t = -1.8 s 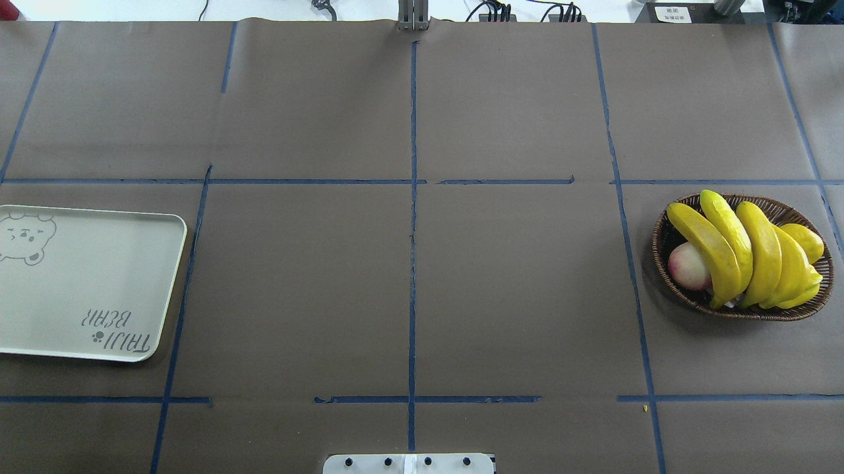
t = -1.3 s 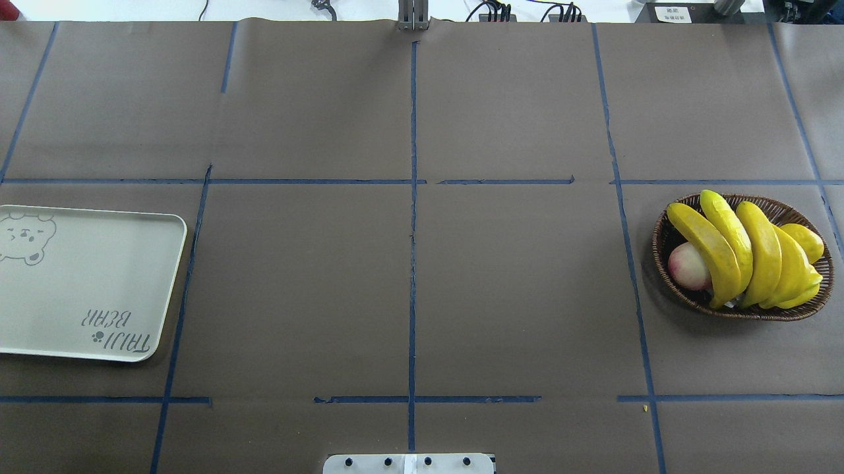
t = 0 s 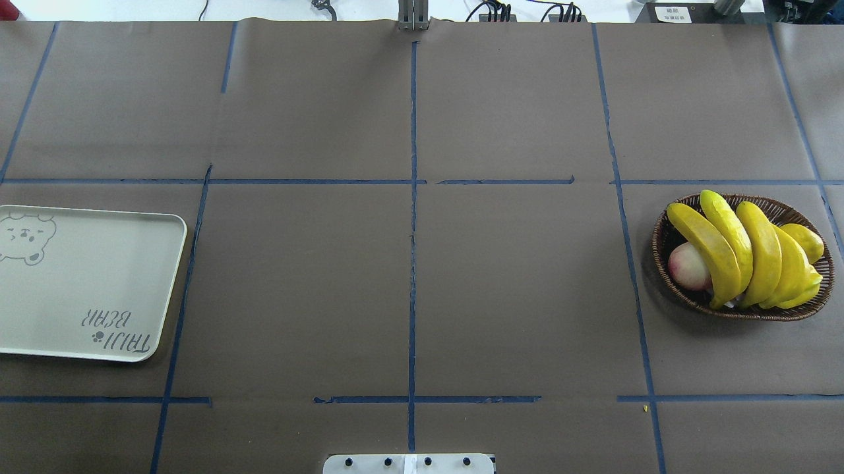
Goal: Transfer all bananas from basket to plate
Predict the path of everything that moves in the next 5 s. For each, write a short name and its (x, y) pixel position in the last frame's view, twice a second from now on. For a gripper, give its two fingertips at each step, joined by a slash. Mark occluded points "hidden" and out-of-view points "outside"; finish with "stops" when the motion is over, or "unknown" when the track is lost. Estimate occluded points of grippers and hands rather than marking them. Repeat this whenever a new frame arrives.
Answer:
robot's right gripper: outside outside (814, 157)/outside (735, 195)/(783, 193) (693, 240)/(738, 235) (699, 258)/(739, 250) (699, 264)/(738, 256) (701, 265)/(733, 258) (703, 266)/(736, 259) (708, 265)/(729, 260) (715, 250)/(734, 246)

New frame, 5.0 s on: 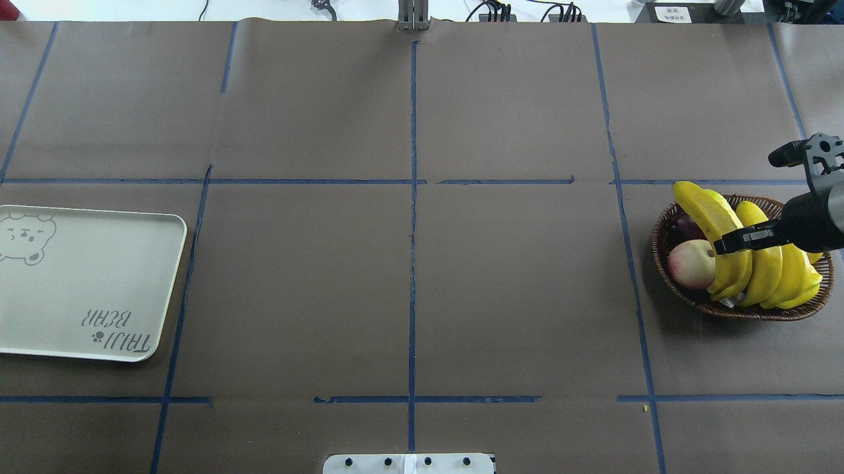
yellow banana: (715, 233) (655, 202) (526, 182) (466, 203) (408, 222) (389, 234) (385, 235) (385, 233) (387, 235) (390, 237) (354, 219)
robot's left gripper: outside outside (2, 144)/(45, 129) (176, 148)/(212, 121) (305, 162)/(332, 116) (373, 192)/(400, 145) (376, 197)/(404, 151) (378, 202)/(406, 157) (386, 210)/(411, 170) (392, 204)/(403, 186) (387, 198)/(398, 181)
robot's right gripper: (716, 247)/(736, 243) (674, 198)/(693, 199) (520, 192)/(540, 198) (440, 219)/(459, 227) (400, 236)/(418, 244) (378, 249)/(397, 257) (375, 250)/(394, 258) (375, 248)/(394, 256) (375, 248)/(394, 256) (374, 247)/(395, 255) (369, 240)/(415, 260)

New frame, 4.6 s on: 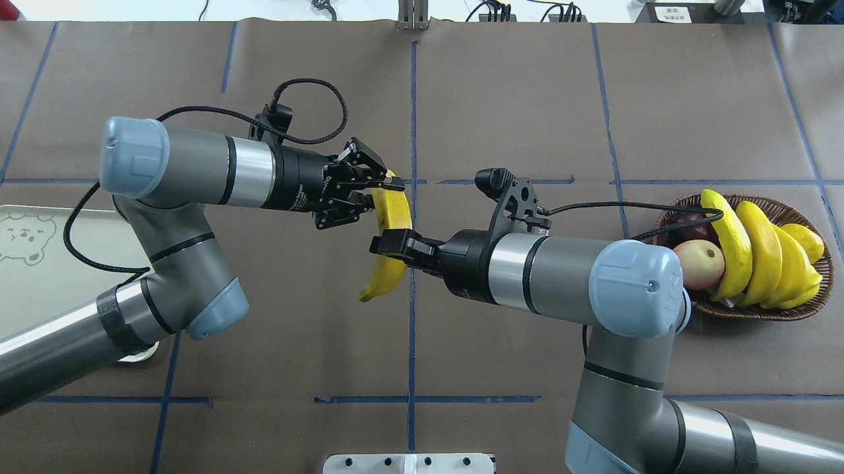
yellow banana: (390, 237) (342, 213) (255, 200) (92, 233) (28, 264) (24, 278) stops
robot's left gripper: (392, 204)/(403, 187) (380, 193)/(391, 177) (262, 167)/(271, 154) (99, 205)/(112, 200) (29, 242)/(44, 240) (11, 254)/(39, 249) outside/(34, 234) outside/(22, 196) outside/(23, 191) stops
robot's right gripper: (373, 245)/(398, 256) (371, 238)/(417, 258) (418, 221)/(461, 241) (534, 209)/(576, 219) (596, 200)/(639, 206) (614, 194)/(656, 202) (671, 205)/(715, 207) (730, 224)/(775, 222) (757, 235)/(801, 236) (751, 250)/(778, 250) (752, 249)/(778, 248)

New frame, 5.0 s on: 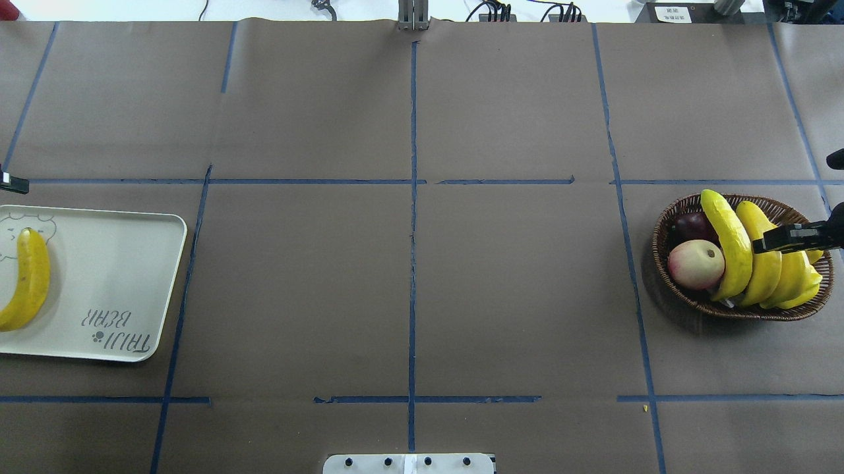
yellow banana: (762, 253) (762, 253) (762, 253) (762, 253) (765, 253) (762, 252) (787, 222) (785, 186) (675, 155) (517, 152) (431, 193)
robot's left gripper: outside/(25, 188) outside/(26, 188) outside/(27, 186) outside/(27, 186) outside/(27, 186) outside/(27, 186) outside/(30, 184) (1, 198)/(34, 180) (67, 179)/(101, 158) (197, 159)/(225, 125) (333, 179)/(360, 138)
robot's right gripper: (753, 248)/(779, 247) (767, 246)/(791, 247) (760, 255)/(785, 254) (756, 260)/(781, 259) (759, 264)/(785, 263) (754, 267)/(773, 266) (767, 252)/(785, 252) (790, 206)/(807, 206) (645, 146)/(660, 151) (494, 145)/(510, 155) (419, 201)/(434, 210)

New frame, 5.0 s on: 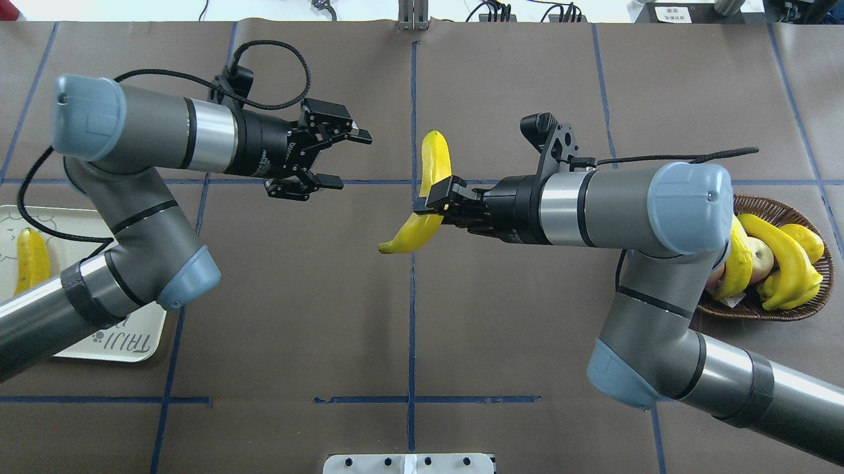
yellow banana: (426, 198) (411, 226) (408, 232) (407, 234) (413, 234) (409, 227) (331, 224) (178, 243) (62, 266) (55, 281) (55, 287)
robot's left gripper: (340, 181)/(367, 140) (380, 203)/(409, 164) (401, 224)/(427, 192) (405, 224)/(430, 192) (418, 214)/(431, 197) (417, 208)/(428, 195) (347, 179)/(357, 167) (182, 204)/(193, 197) (68, 249)/(82, 246) (42, 261)/(65, 259) (34, 261)/(76, 258)
robot's right gripper: (416, 205)/(431, 214) (399, 238)/(415, 246) (397, 242)/(413, 249) (396, 245)/(413, 252) (398, 246)/(414, 254) (392, 238)/(431, 256) (439, 208)/(480, 230) (563, 183)/(600, 198) (631, 195)/(668, 201) (638, 194)/(675, 201) (673, 201)/(711, 204)

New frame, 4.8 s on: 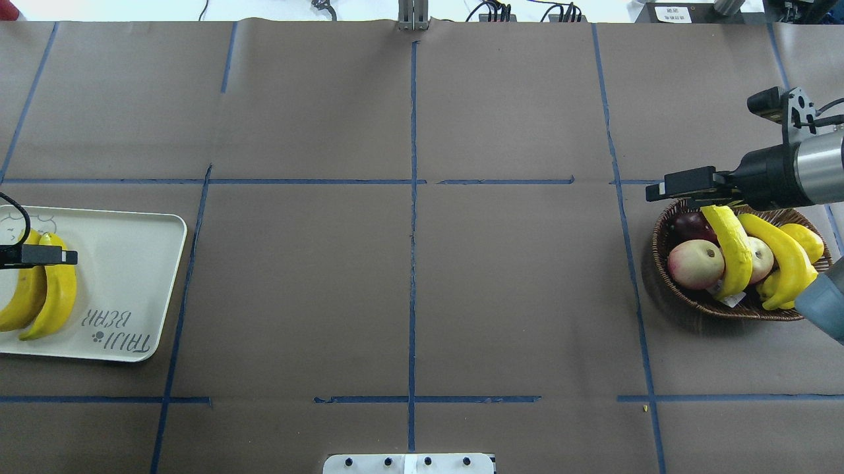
yellow banana: (783, 258) (783, 258) (783, 258) (783, 258) (783, 258) (787, 259) (803, 244) (770, 189) (675, 125) (483, 148) (416, 199)
robot's left gripper: (33, 261)/(72, 258) (43, 251)/(83, 246) (49, 243)/(89, 237) (56, 238)/(95, 233) (60, 235)/(99, 230) (61, 235)/(100, 229) (61, 234)/(100, 229) (62, 233)/(102, 228) (107, 208)/(143, 192) (218, 176)/(248, 140) (312, 171)/(338, 124)
robot's right gripper: (646, 194)/(684, 200) (713, 215)/(750, 212) (778, 245)/(817, 243) (794, 255)/(835, 257) (787, 264)/(827, 264) (782, 269)/(815, 269) (793, 260)/(810, 260) outside (674, 122)/(690, 132) (483, 153)/(500, 163) (405, 213)/(424, 220)

